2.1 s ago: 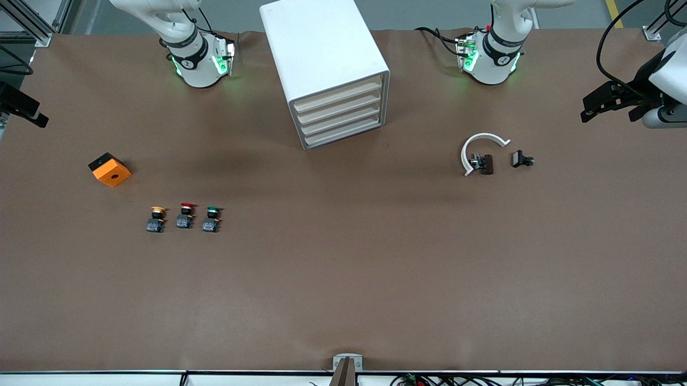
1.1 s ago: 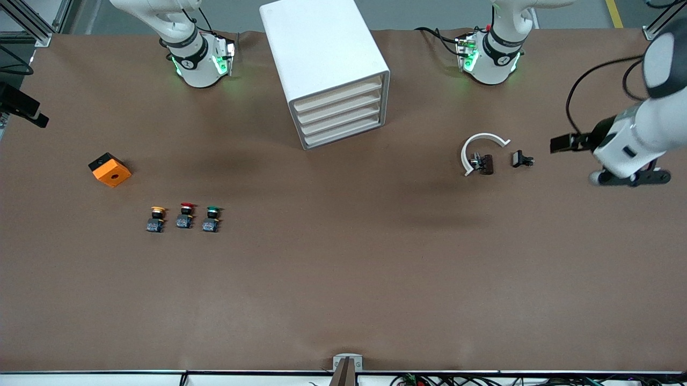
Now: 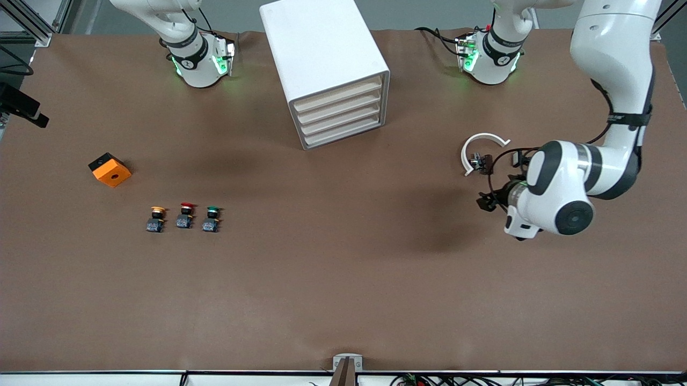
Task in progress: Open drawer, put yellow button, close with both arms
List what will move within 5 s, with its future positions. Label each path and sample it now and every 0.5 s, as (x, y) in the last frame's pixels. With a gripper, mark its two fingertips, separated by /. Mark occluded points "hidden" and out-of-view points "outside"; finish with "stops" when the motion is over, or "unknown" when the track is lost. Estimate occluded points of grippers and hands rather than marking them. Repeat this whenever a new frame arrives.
white drawer: (328, 60) (328, 60) (328, 60) (328, 60) (328, 60) (328, 60) (328, 60) (330, 64) (332, 72) (335, 83) (345, 111)
robot's left gripper: (481, 194)/(508, 178) (452, 165)/(473, 141) (416, 152)/(429, 126) (392, 128)/(402, 105) (369, 107)/(378, 87) (367, 98)/(371, 86) (366, 93)/(367, 82) (363, 85)/(363, 81) (362, 84)/(362, 82) (366, 103)/(366, 100) (378, 133)/(378, 130)
robot's right gripper: (1, 119)/(45, 123) (4, 119)/(48, 123) (4, 119)/(49, 123) (4, 119)/(49, 123) (4, 119)/(49, 123) (3, 120)/(48, 124) (51, 159)/(89, 162) (74, 184)/(109, 187) (103, 198)/(134, 202) (120, 209)/(149, 212) (134, 215)/(161, 219)

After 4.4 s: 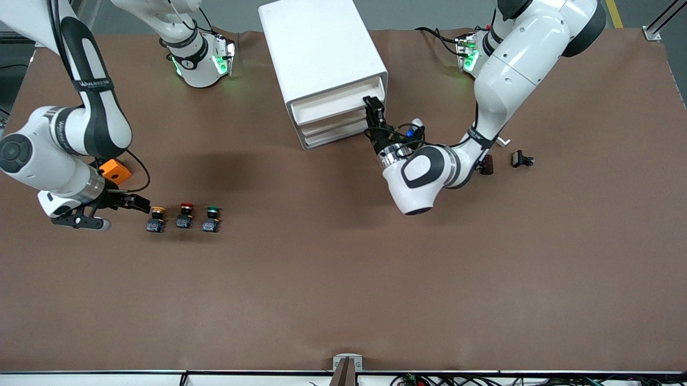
yellow push button: (156, 220) (156, 220) (156, 220) (156, 220) (156, 220) (154, 218) (206, 175) (264, 137) (314, 121) (334, 120) (353, 120)
white drawer: (334, 78) (344, 108) (349, 122) stops
robot's left gripper: (364, 98)/(365, 95) (376, 129)/(376, 126) (385, 145)/(385, 139) (384, 149)/(385, 135) (389, 159)/(392, 136) (398, 174)/(410, 147) (414, 195)/(436, 174) (425, 230)/(446, 211) (438, 232)/(464, 216) (436, 231)/(463, 214) (412, 219)/(442, 205)
robot's right gripper: (117, 207)/(146, 210) (132, 214)/(160, 217) (137, 218)/(163, 222) (138, 220)/(164, 223) (144, 222)/(164, 225) (146, 223)/(157, 224) (168, 180)/(181, 186) (264, 137)/(275, 146) (313, 128)/(322, 137) (339, 123)/(348, 133) (345, 118)/(354, 128)

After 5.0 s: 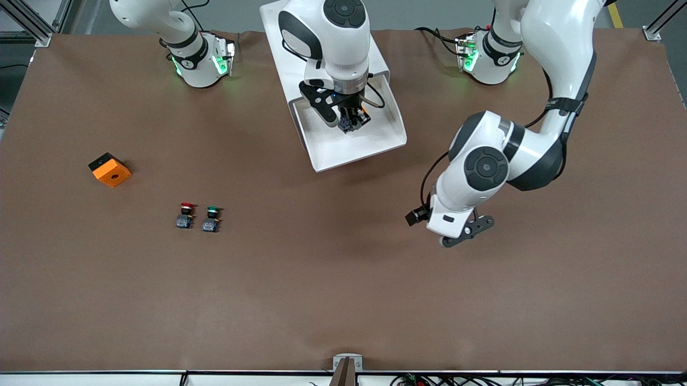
white drawer: (349, 122) (349, 122) (349, 122) (348, 120) (346, 114) (342, 101) (337, 85) (332, 69) (328, 60) stops
robot's left gripper: (414, 220)/(443, 205) (392, 207)/(422, 194) (371, 193)/(400, 180) (354, 180)/(383, 166) (345, 164)/(373, 150) (337, 154)/(365, 140) (327, 142)/(354, 127) (318, 130)/(344, 113) (313, 123)/(337, 105) (312, 123)/(336, 105) (325, 150)/(348, 128)
robot's right gripper: (345, 118)/(354, 128) (338, 119)/(354, 139) (298, 129)/(322, 153) (181, 168)/(216, 183) (80, 192)/(120, 194) (54, 193)/(94, 194) (48, 192)/(89, 194) (24, 172)/(67, 174) outside/(44, 150) (14, 133)/(57, 140) (8, 124)/(51, 132)

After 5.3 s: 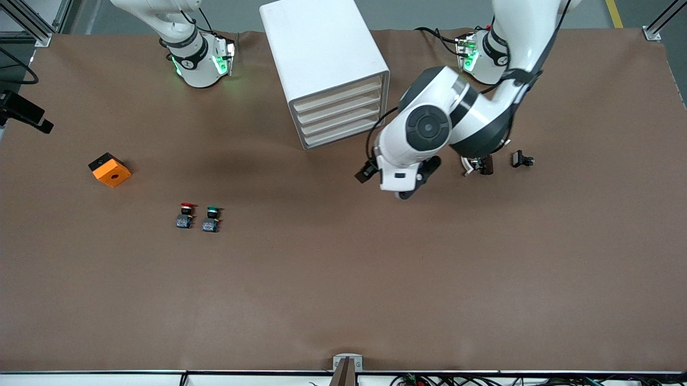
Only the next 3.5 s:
robot's left gripper: (363, 172)/(387, 148) (407, 166)/(436, 145) (462, 138)/(499, 124) (538, 111)/(577, 105) (576, 115)/(612, 112) (579, 137)/(621, 136) (591, 149)/(635, 147) (594, 149)/(638, 147)

